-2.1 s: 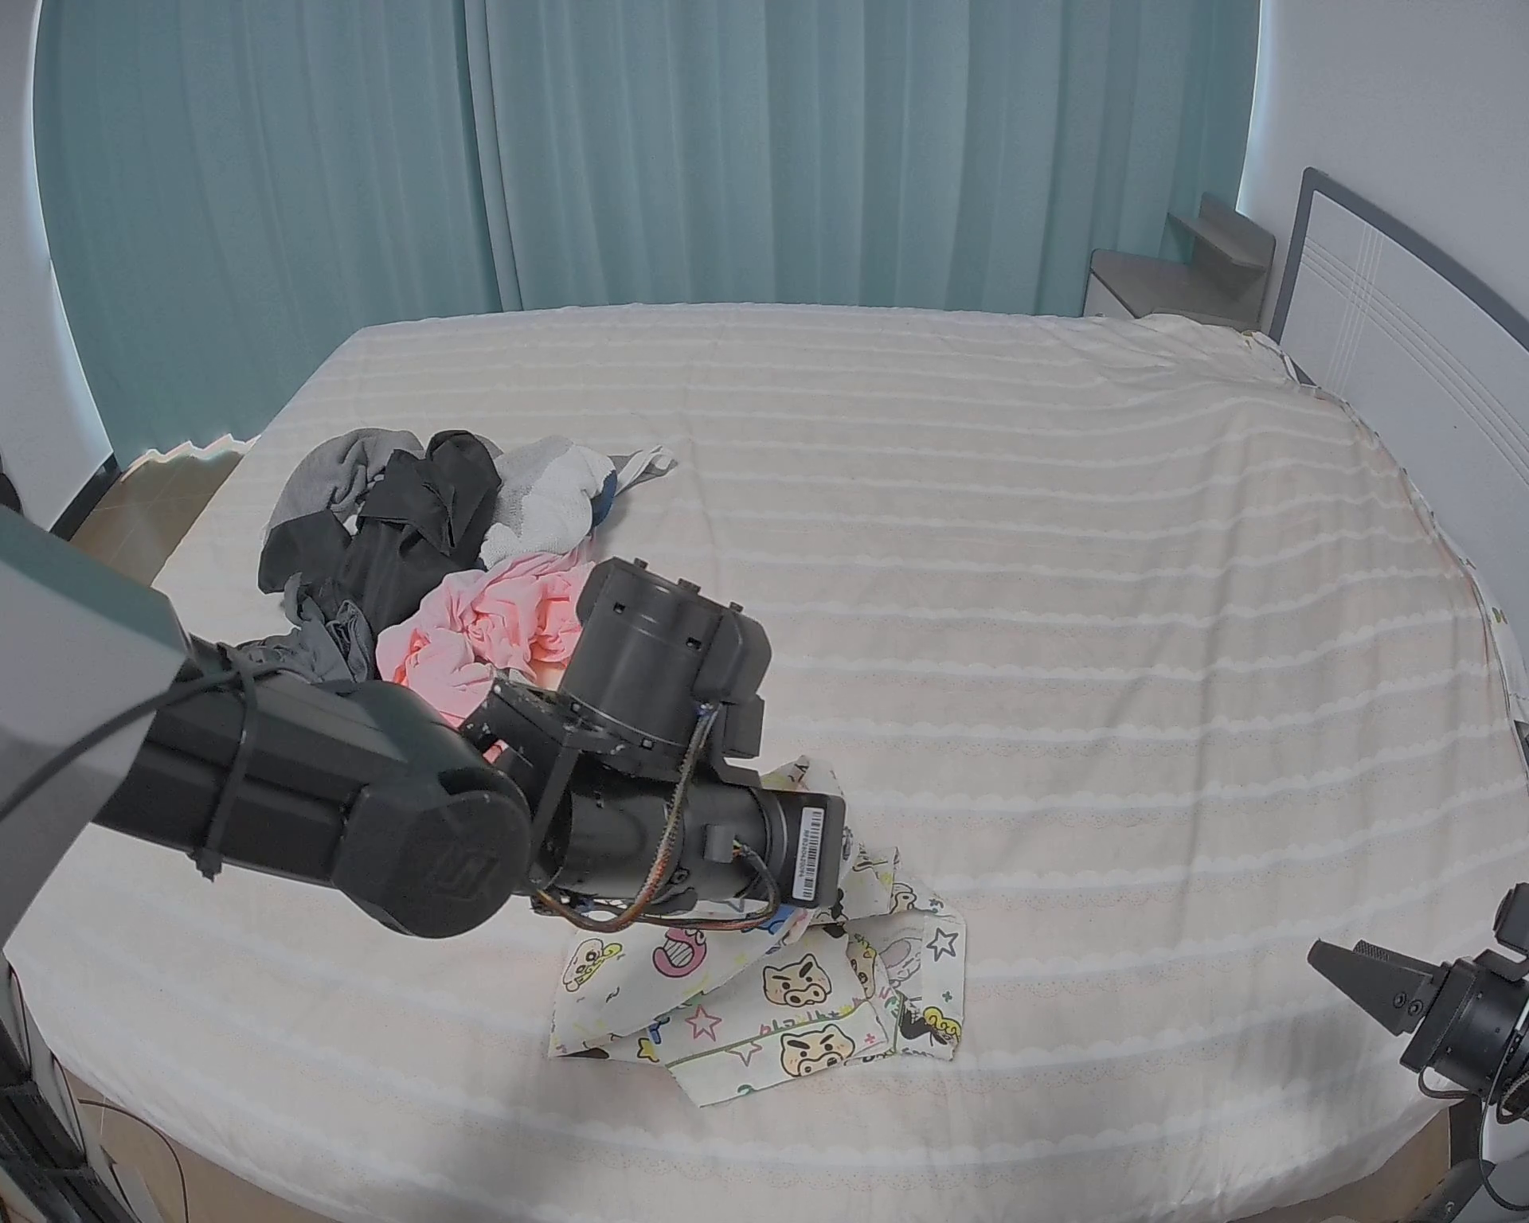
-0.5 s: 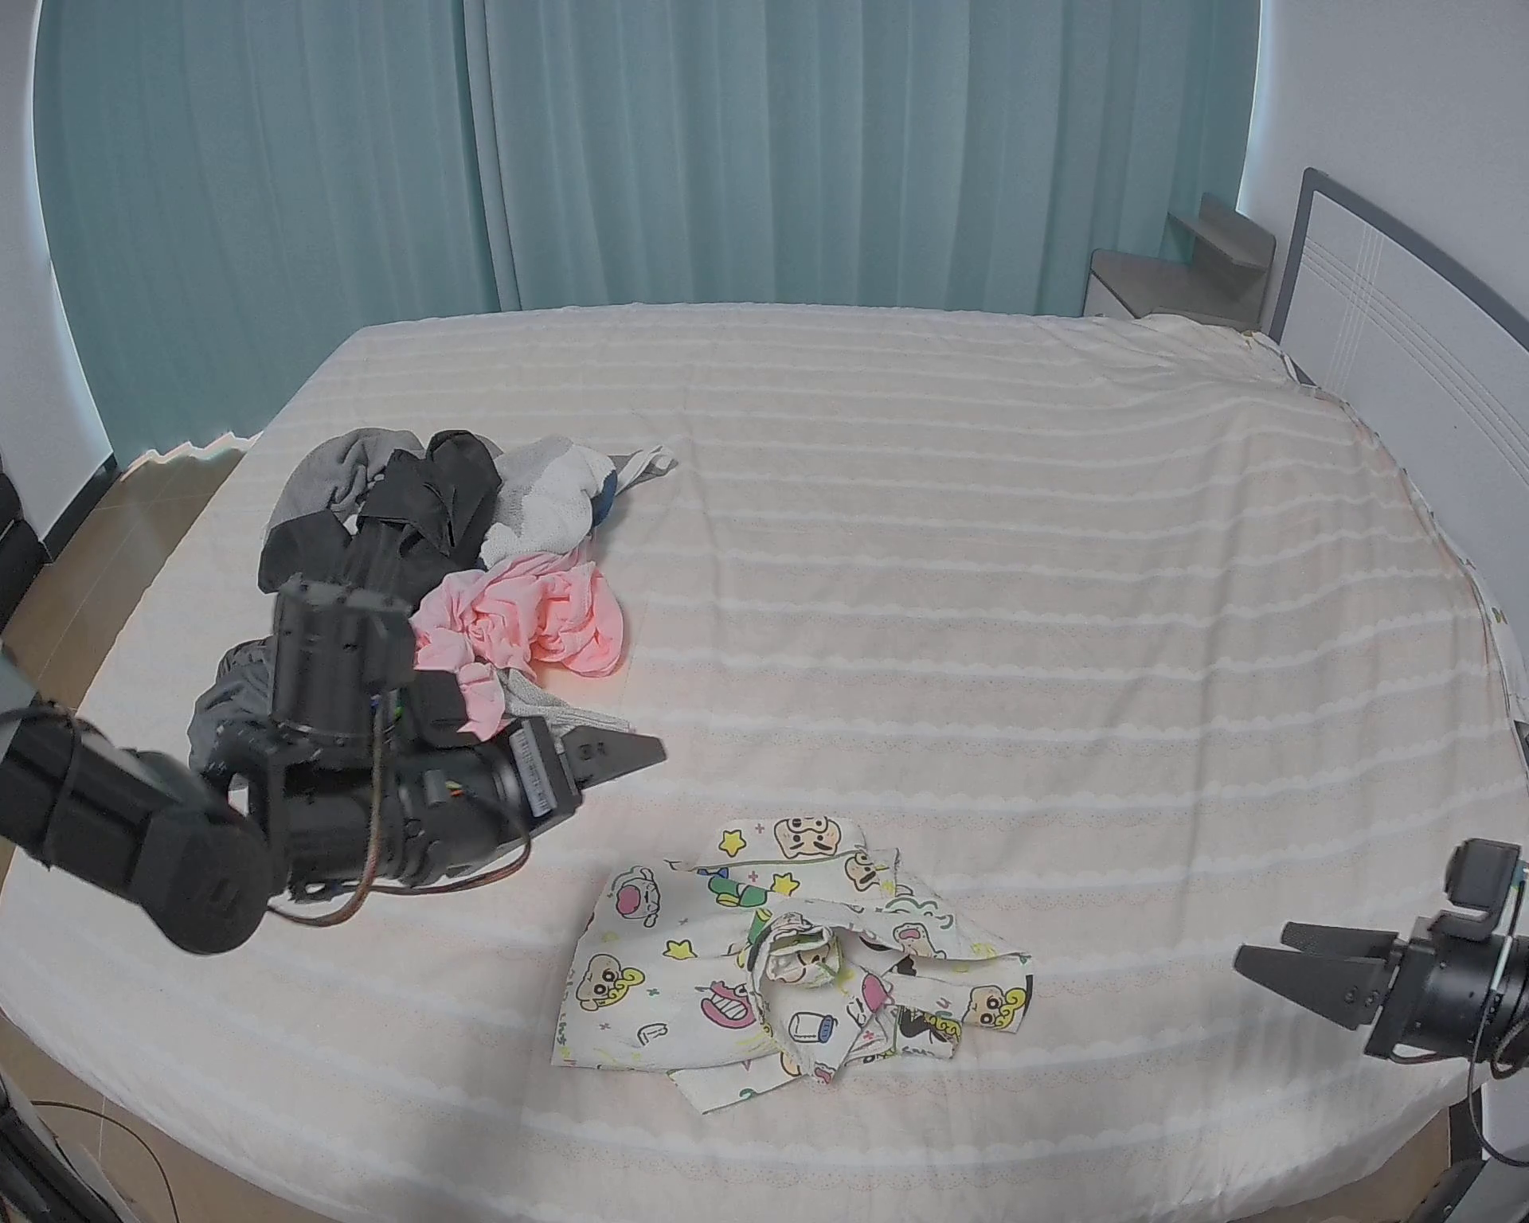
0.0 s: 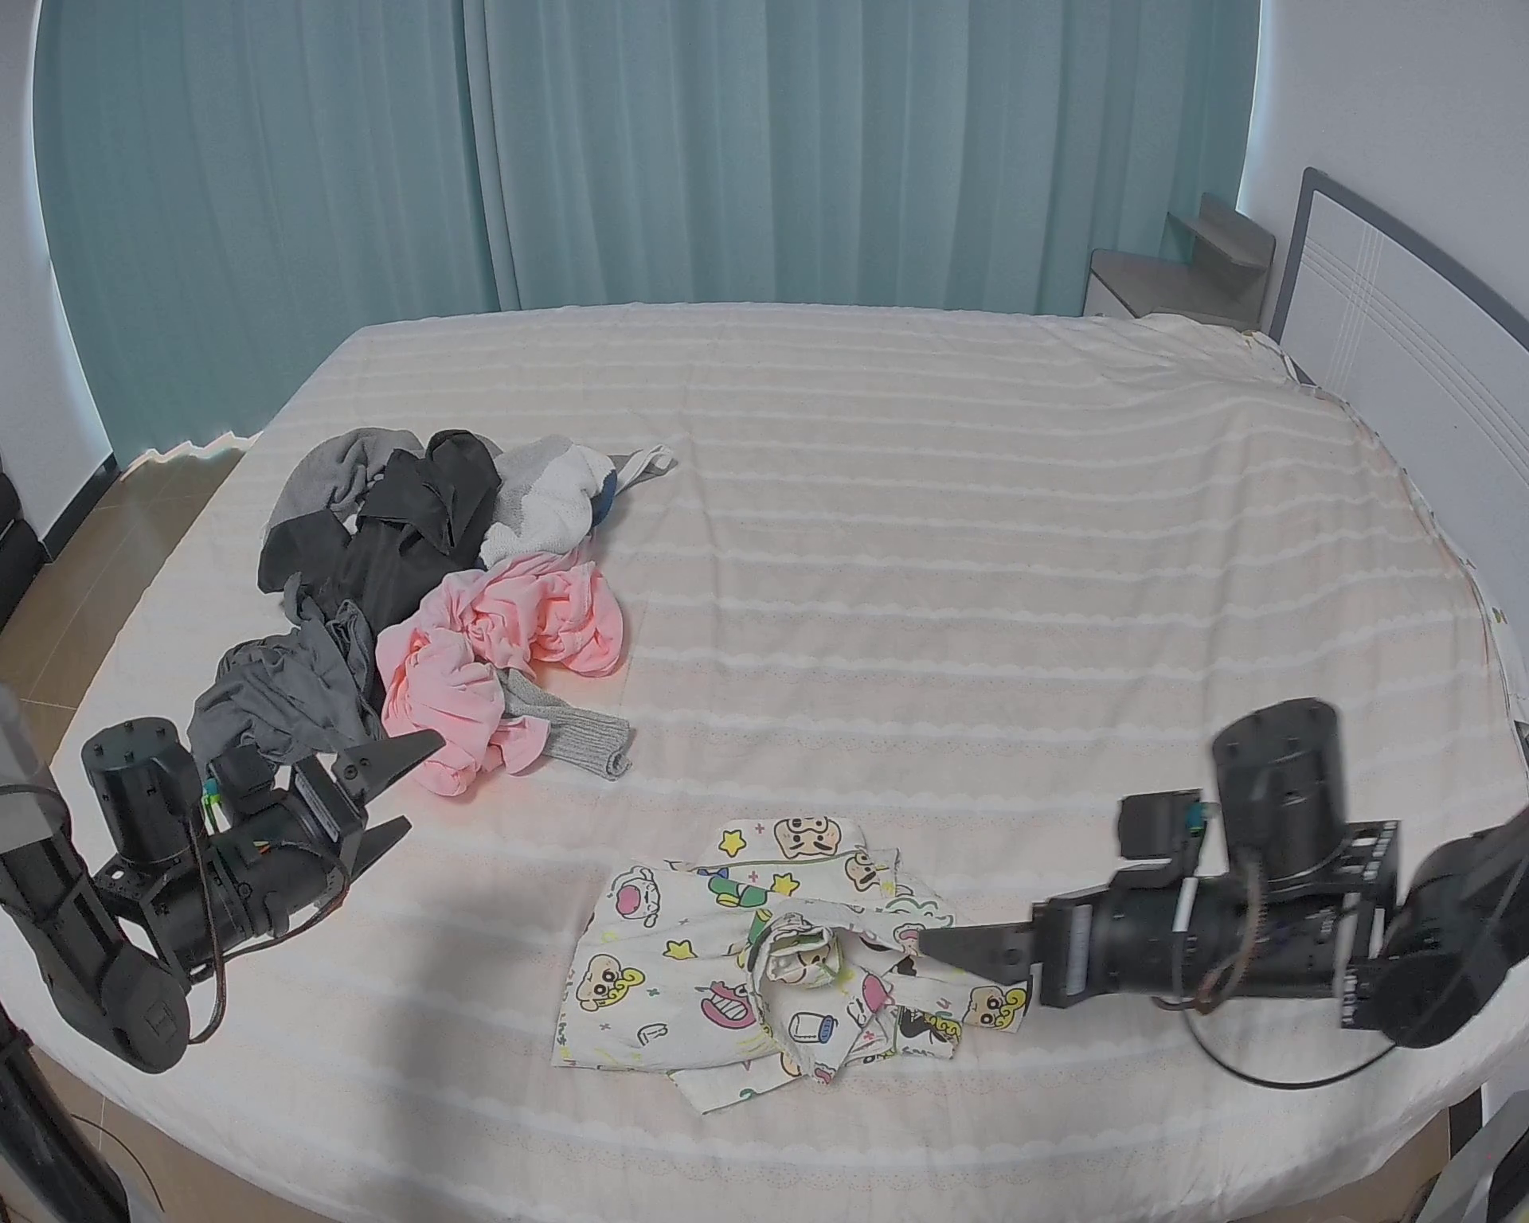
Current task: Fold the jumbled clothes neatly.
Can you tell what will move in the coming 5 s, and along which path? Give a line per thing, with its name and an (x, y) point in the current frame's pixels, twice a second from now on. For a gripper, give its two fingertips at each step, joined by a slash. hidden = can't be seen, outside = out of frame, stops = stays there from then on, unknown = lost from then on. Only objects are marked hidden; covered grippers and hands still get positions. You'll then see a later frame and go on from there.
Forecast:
robot's left gripper: (400, 817)/(429, 739) (379, 919)/(399, 836) (384, 935)/(405, 852) (386, 938)/(407, 855) stops
robot's right gripper: (927, 919)/(1036, 897) (744, 997)/(881, 959) (713, 1047)/(854, 1005) (673, 998)/(813, 978) (764, 981)/(773, 980) (831, 964)/(837, 963) (935, 926)/(940, 926) (985, 976)/(991, 975) (1007, 1028)/(1012, 1028) (956, 1043)/(1068, 1027) (971, 918)/(1079, 933)

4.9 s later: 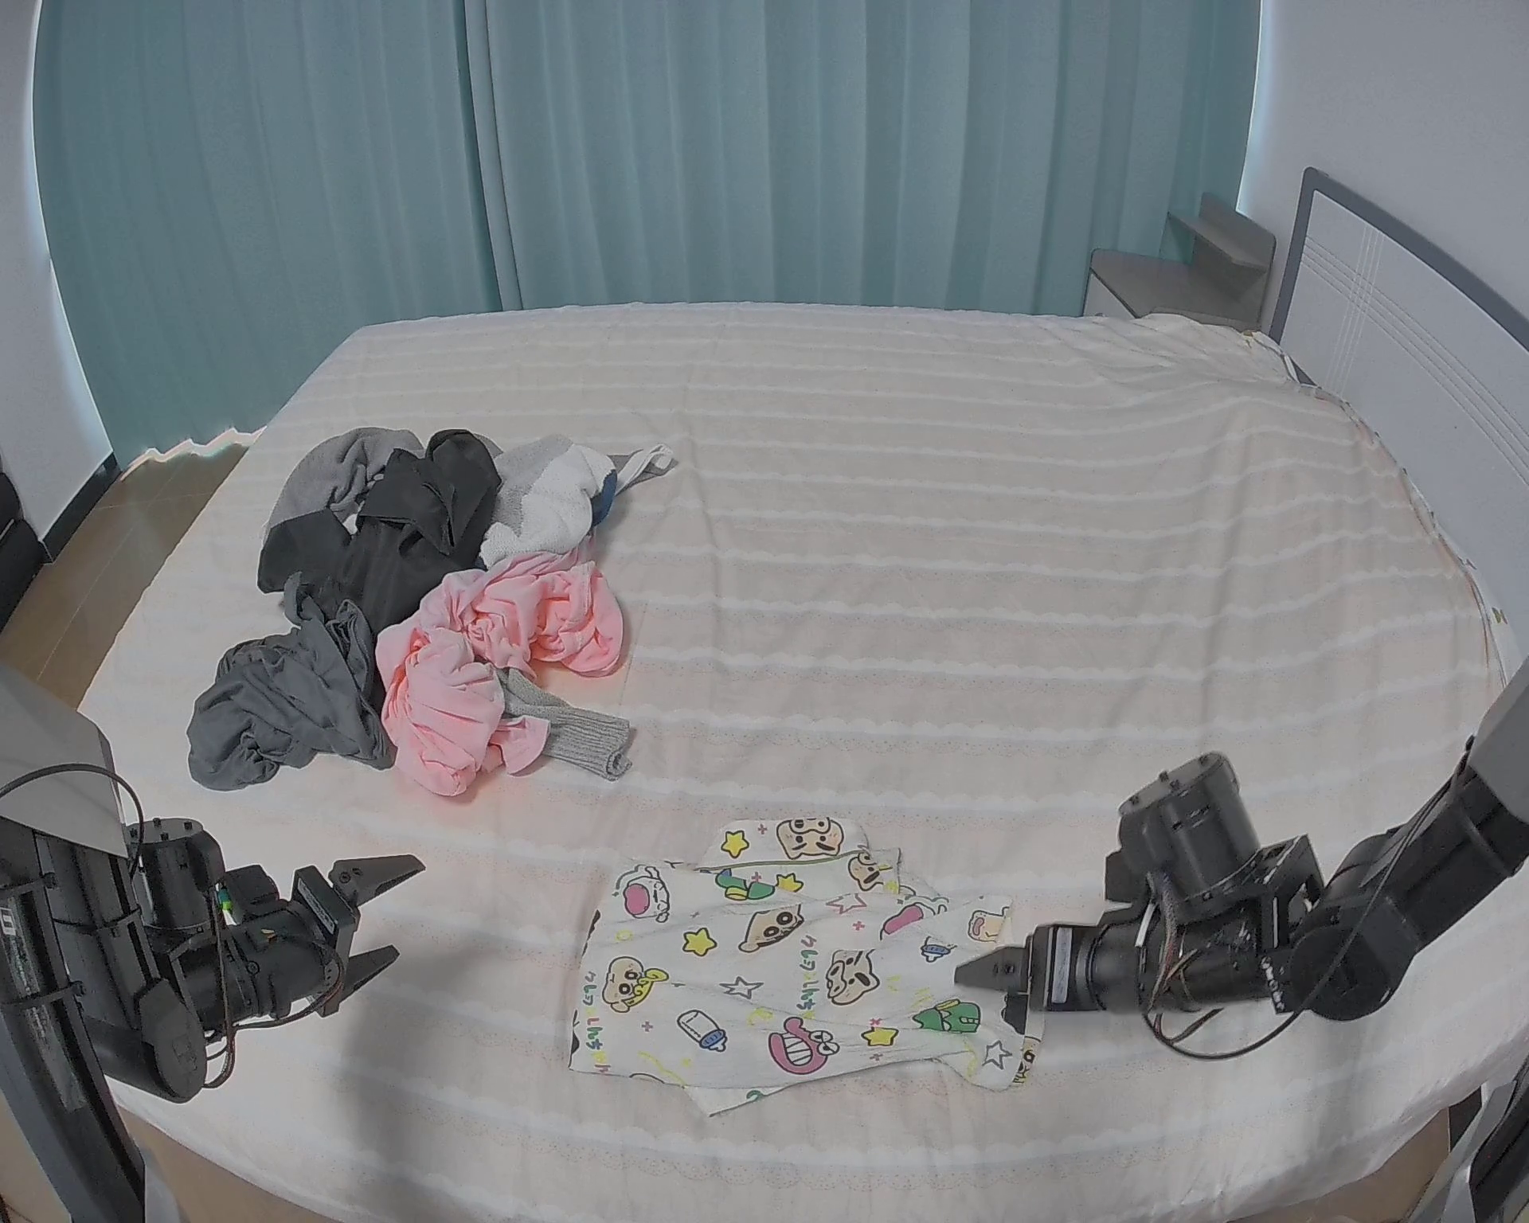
robot's right gripper: (958, 962)/(1070, 967) (951, 878)/(1055, 902) (910, 910)/(1010, 929) (949, 901)/(954, 902) (945, 827)/(950, 829) (954, 787)/(959, 789) (921, 786)/(990, 800) (970, 820)/(1065, 840) (969, 924)/(1059, 919) (958, 961)/(1042, 947) (1004, 963)/(1007, 962)

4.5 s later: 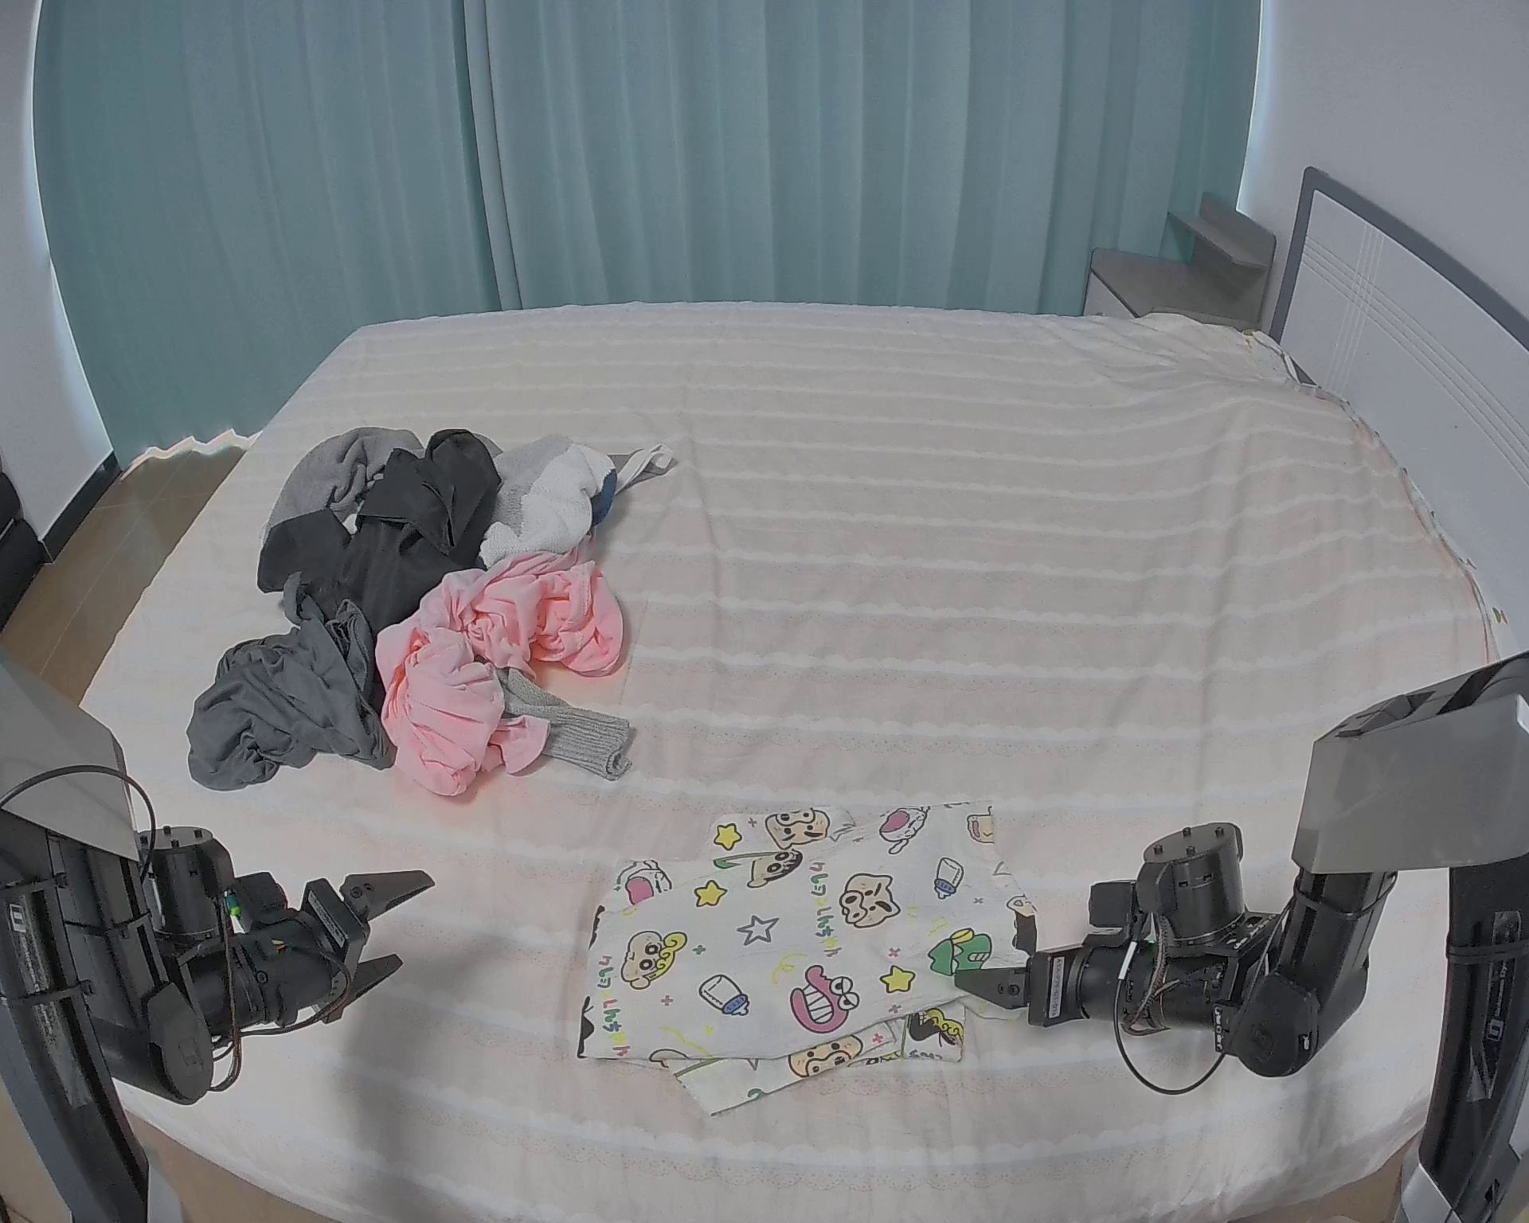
white cartoon-print garment: (810, 948) (810, 949) (810, 950) (812, 955) (816, 961) (815, 963) (815, 963) (815, 963) (815, 963) (812, 964) (782, 961)
robot's left gripper: (392, 954)/(420, 879) (392, 955)/(420, 880) (393, 956)/(420, 881) (393, 955)/(421, 879) (393, 955)/(420, 880) (397, 958)/(427, 885) (477, 973)/(531, 919) (550, 959)/(633, 925) (595, 951)/(685, 922) (655, 950)/(710, 935) (648, 950)/(656, 948)
robot's right gripper: (958, 961)/(1042, 947) (1004, 963)/(1007, 962) (1025, 966)/(1029, 965) (1047, 979)/(1049, 978) (1050, 1039)/(1053, 1037) (1037, 1026)/(1115, 989) (1194, 796)/(1275, 800) (1351, 683)/(1409, 719) (1372, 669)/(1421, 699) stops

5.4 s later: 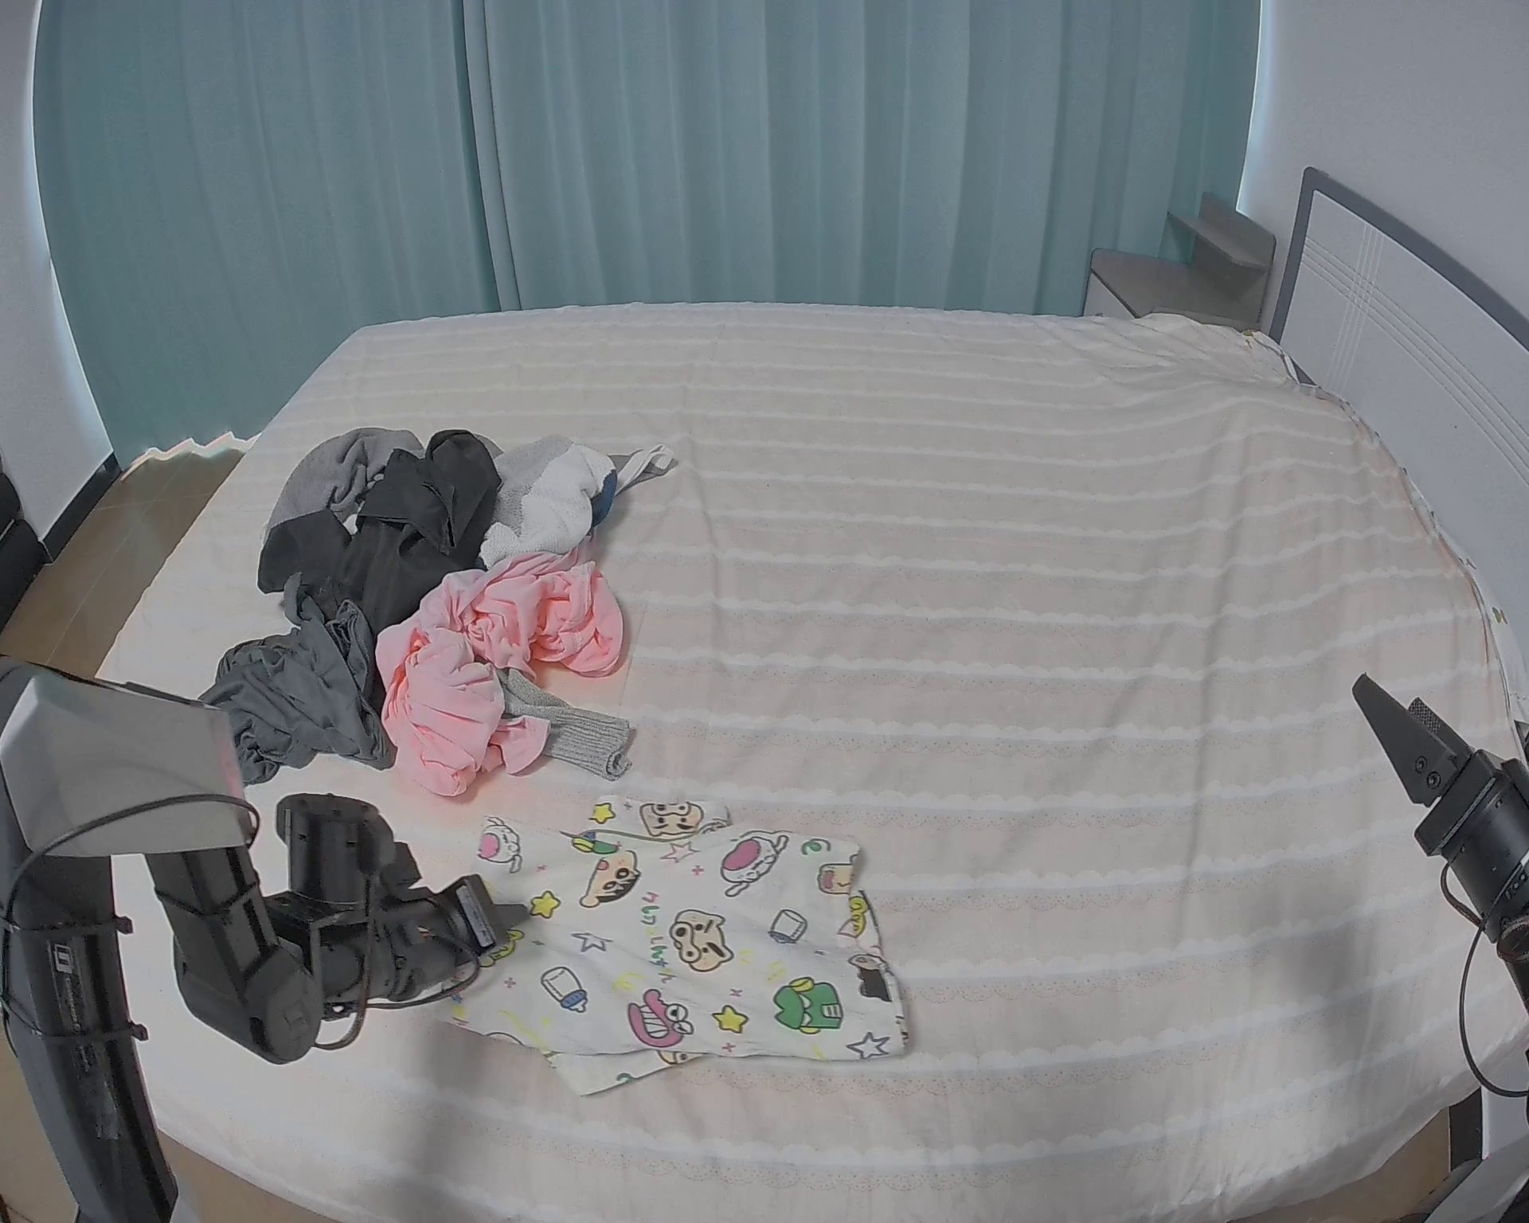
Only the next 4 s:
white cartoon-print garment: (678, 944) (478, 899) (397, 893) (315, 886) stops
robot's left gripper: (515, 912)/(521, 908) (307, 861)/(310, 855) (194, 859)/(196, 853) (154, 896)/(165, 824) (118, 833)/(111, 767) (138, 746)/(77, 696) (253, 1192)/outside outside (147, 1039)/(234, 1155)
robot's right gripper: (1372, 669)/(1420, 696) (1372, 670)/(1419, 697) (1372, 670)/(1419, 697) (1384, 665)/(1430, 693) (1405, 744)/(1453, 757) (1460, 929)/(1503, 899) (1441, 1030)/(1502, 962) (1422, 1057)/(1491, 977) (1426, 1047)/(1501, 971)

